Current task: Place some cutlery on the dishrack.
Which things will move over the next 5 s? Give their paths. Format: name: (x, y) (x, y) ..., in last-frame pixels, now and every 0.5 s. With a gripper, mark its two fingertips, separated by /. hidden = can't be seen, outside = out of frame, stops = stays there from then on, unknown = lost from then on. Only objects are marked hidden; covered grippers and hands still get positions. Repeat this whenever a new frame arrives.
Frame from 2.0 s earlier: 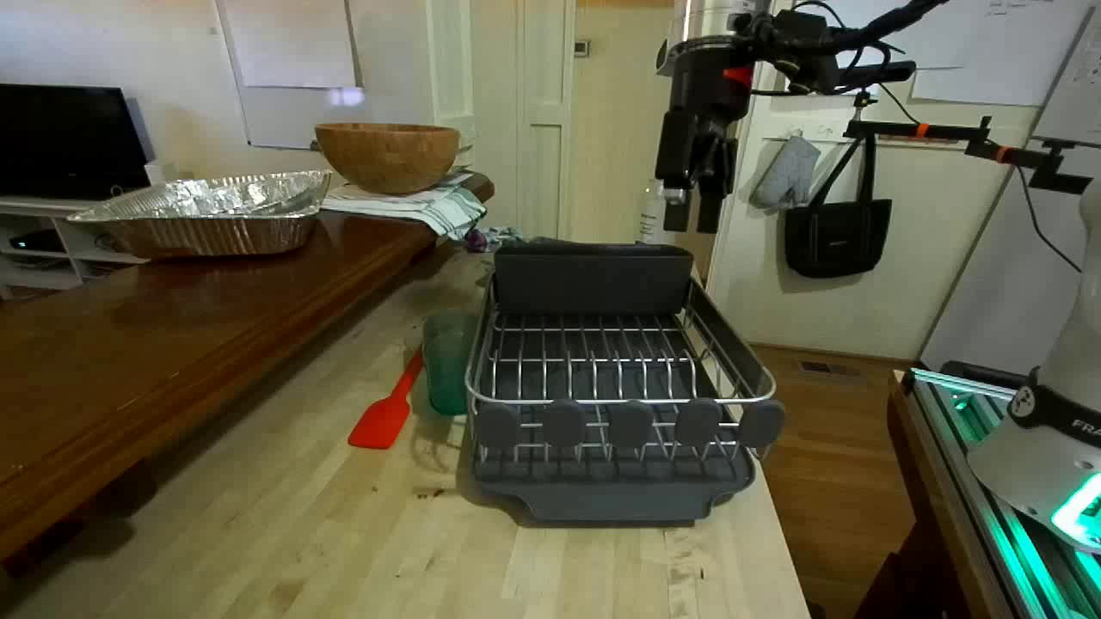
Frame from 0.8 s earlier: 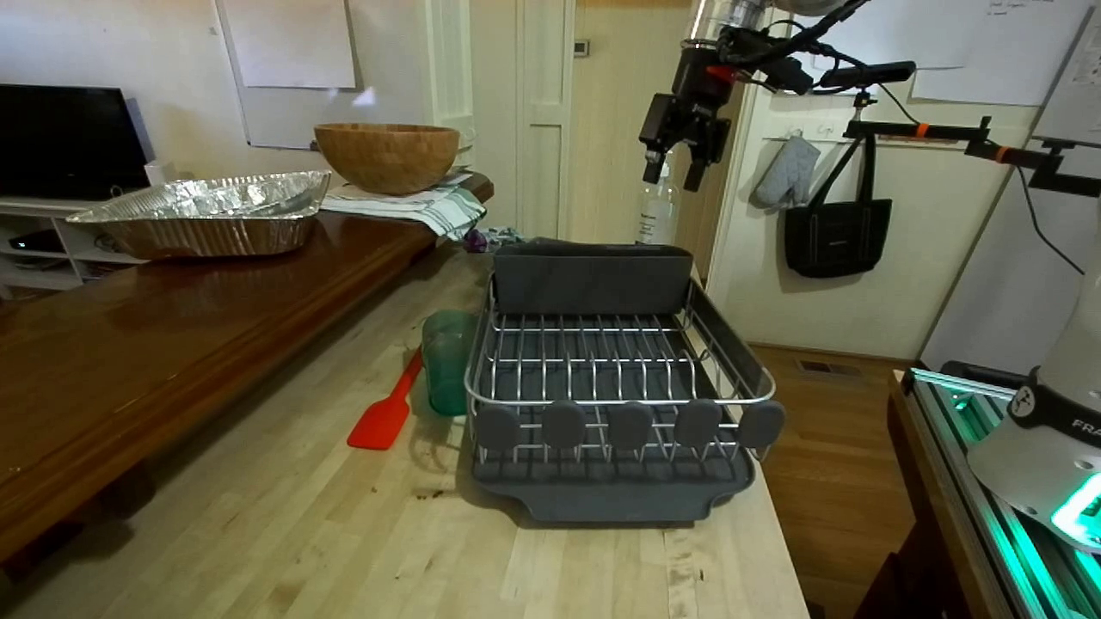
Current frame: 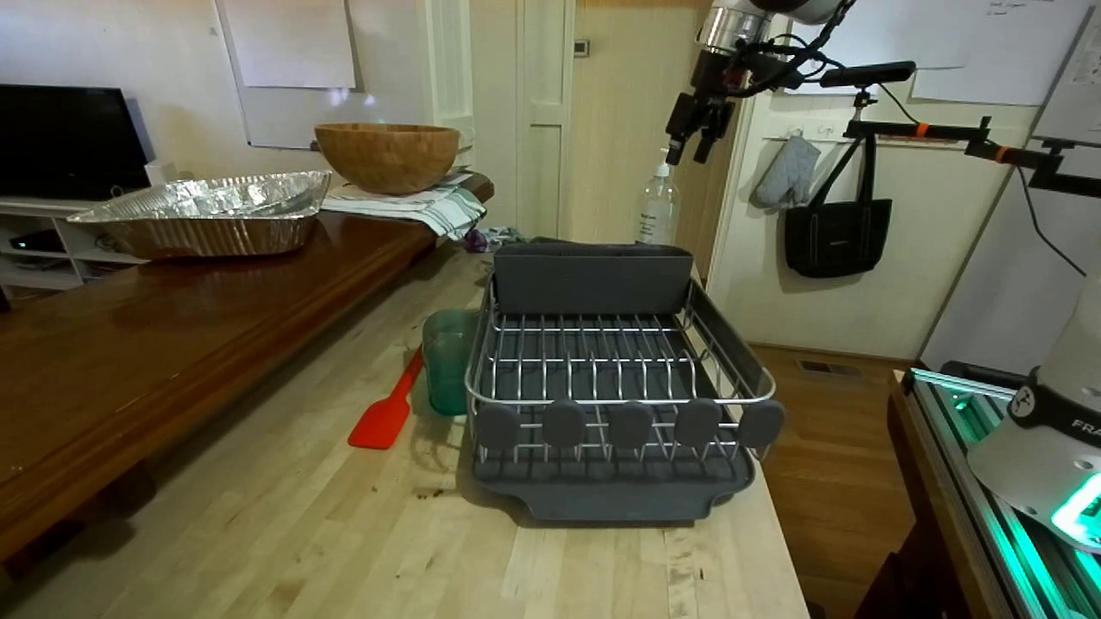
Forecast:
gripper: (698, 162)/(673, 165) (658, 178)/(647, 188) (632, 203)/(625, 214) (635, 207)/(626, 217) (614, 235)/(605, 245) (598, 269)/(592, 276) (582, 267)/(575, 274) (576, 269)/(568, 277) (579, 276)/(569, 285) (568, 276)/(560, 284) (565, 278)/(562, 281)

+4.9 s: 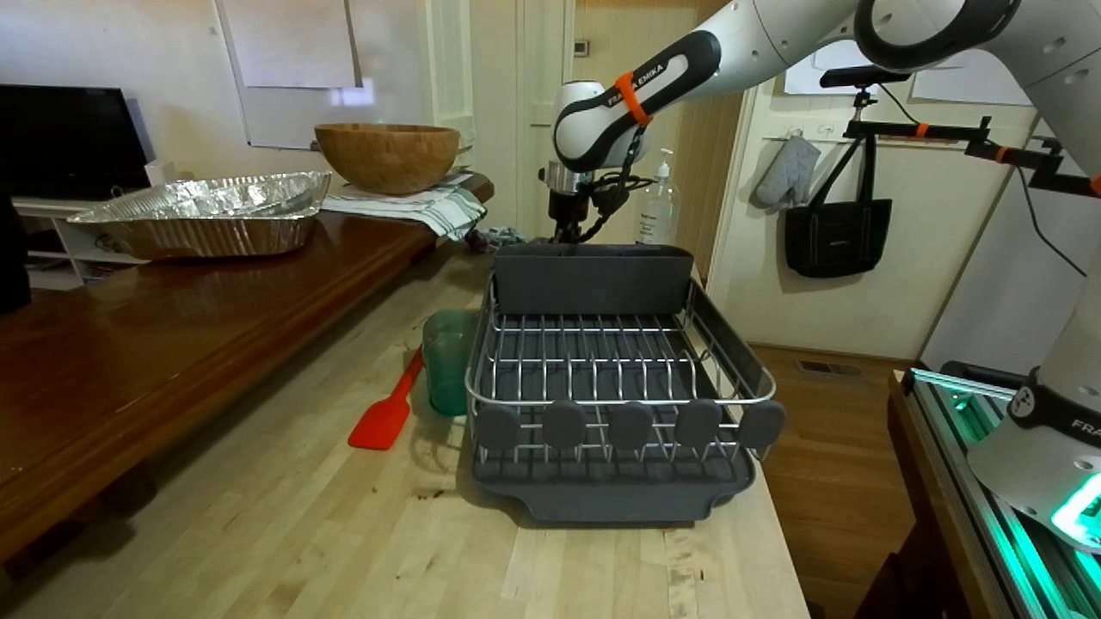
silver fork: hidden hidden hidden hidden (575, 211) (568, 177) (549, 164) (530, 175) (525, 193) (519, 208) (515, 213)
darker metal fork: hidden hidden hidden hidden (574, 210) (566, 175) (548, 161) (531, 171) (525, 190) (518, 206) (514, 211)
gripper: (565, 277)/(561, 281) (563, 280)/(561, 282) (565, 257)/(564, 259) (577, 228)/(576, 230) (566, 213)/(566, 215) (562, 173)/(563, 174) (538, 158)/(540, 159) (519, 172)/(520, 173) (517, 195)/(519, 196) (511, 210)/(514, 212) (509, 218)/(512, 220)

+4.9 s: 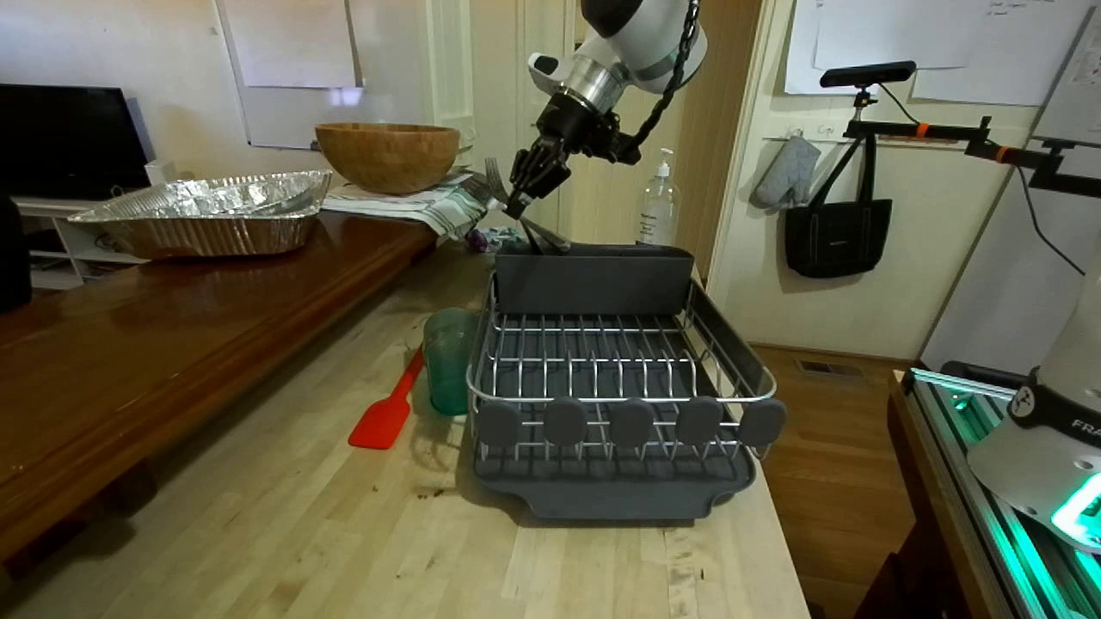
silver fork: (516, 213) (510, 213) (521, 236) (518, 279) (580, 337) stops
darker metal fork: (514, 212) (509, 211) (513, 227) (515, 232) (532, 234) (553, 244) (545, 241) (512, 276) (492, 297) stops
gripper: (509, 218)/(512, 219) (501, 215)/(504, 217) (508, 235)/(511, 237) (510, 239)/(512, 240) (525, 237)/(530, 241) (555, 221)/(563, 233) (594, 212)/(588, 224) (599, 213)/(586, 221) (614, 227)/(597, 238) (615, 241)/(597, 251) (610, 243)/(593, 252)

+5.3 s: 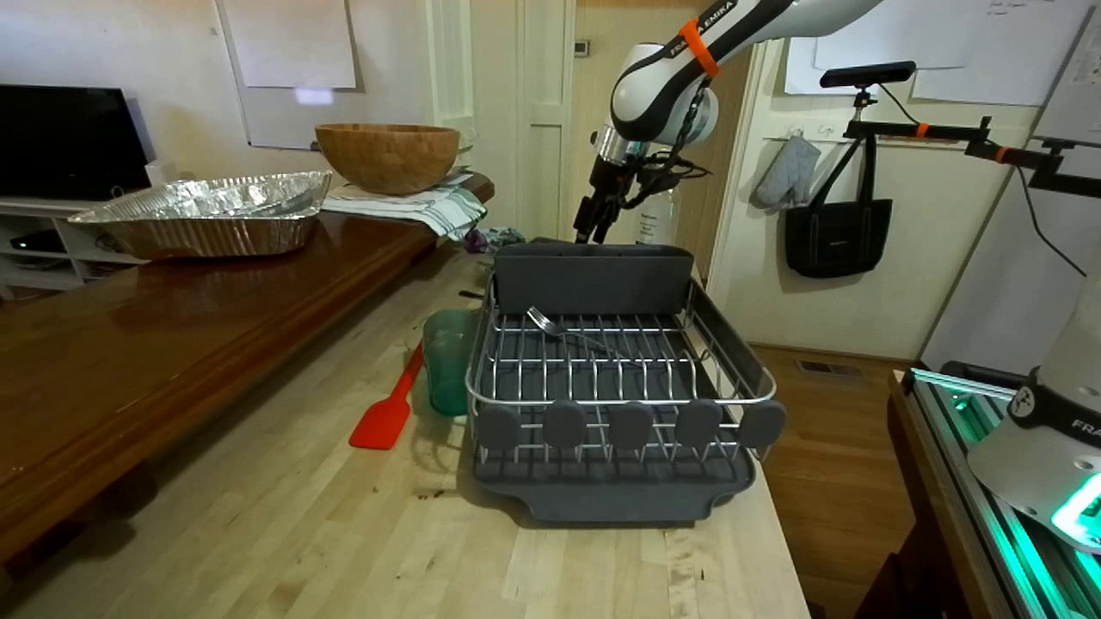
gripper: (598, 242)/(580, 251) (577, 261)/(566, 267) (562, 271)/(549, 279) (553, 271)/(542, 277) (550, 269)/(539, 275) (546, 267)/(535, 274) (547, 269)/(535, 276) (553, 276)/(544, 282) (549, 284)/(548, 284) (556, 278)/(554, 279) (564, 272)/(553, 283)

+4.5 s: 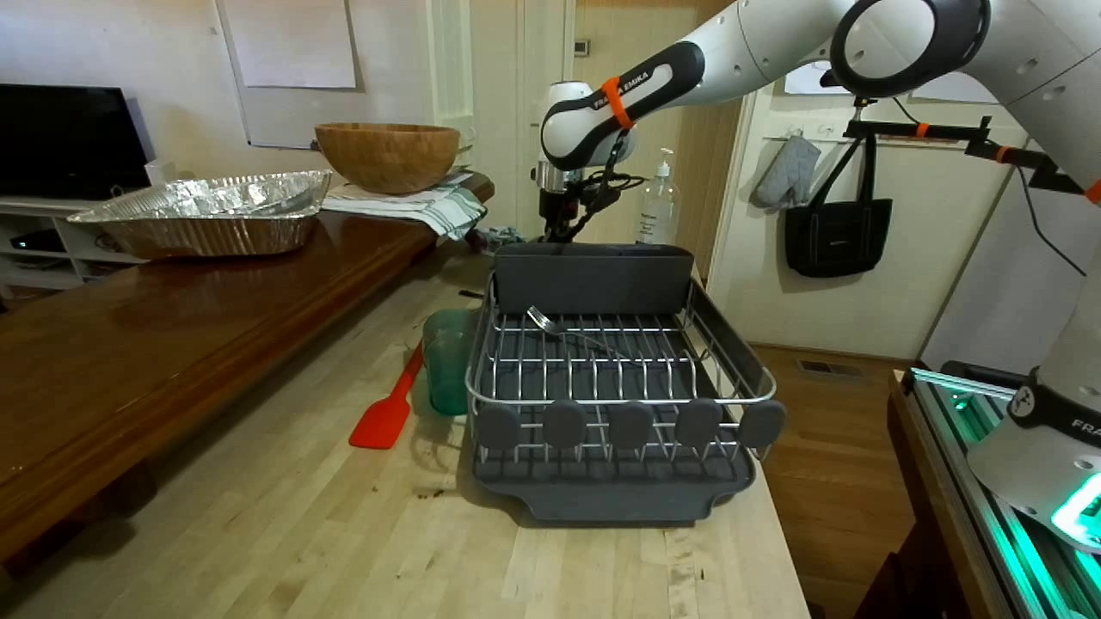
gripper: (557, 277)/(554, 279) (564, 271)/(553, 283) (569, 268)/(554, 284) (570, 275)/(558, 289) (564, 283)/(559, 288) (560, 281)/(560, 281) (557, 247)/(557, 247) (565, 252)/(562, 256) (569, 263)/(560, 276) (568, 269)/(559, 284) (570, 276)/(561, 289)

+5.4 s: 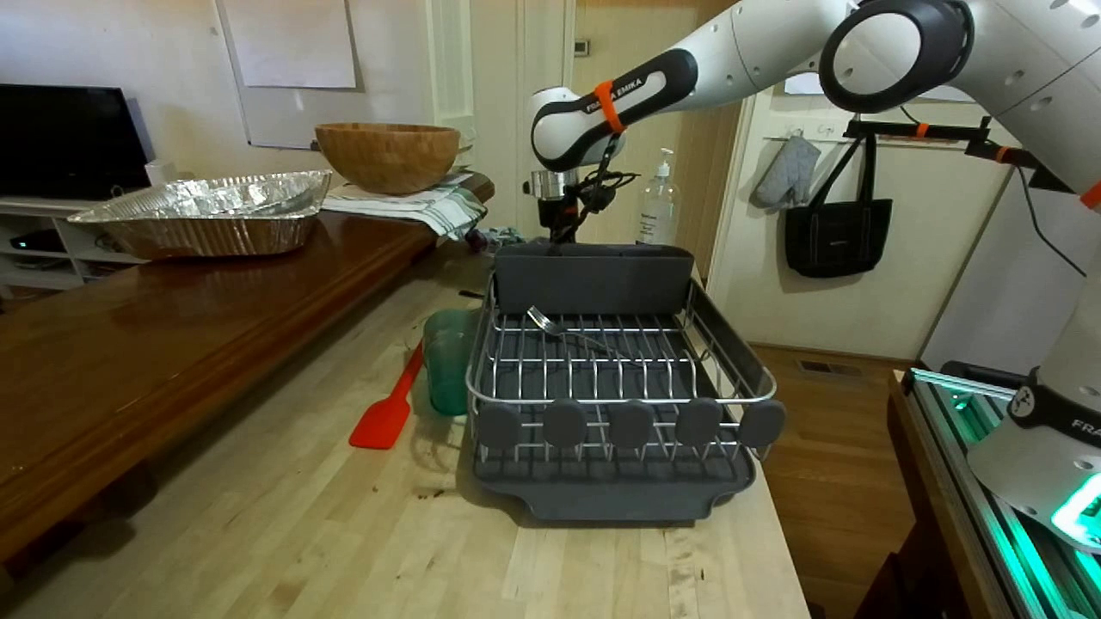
gripper: (569, 283)/(565, 290) (561, 287)/(561, 287) (554, 262)/(554, 262) (551, 242)/(551, 242) (550, 233)/(549, 234) (569, 239)/(561, 247) (587, 255)/(571, 267) (581, 265)/(563, 275) (573, 267)/(565, 272) (570, 271)/(567, 273) (564, 231)/(560, 234)

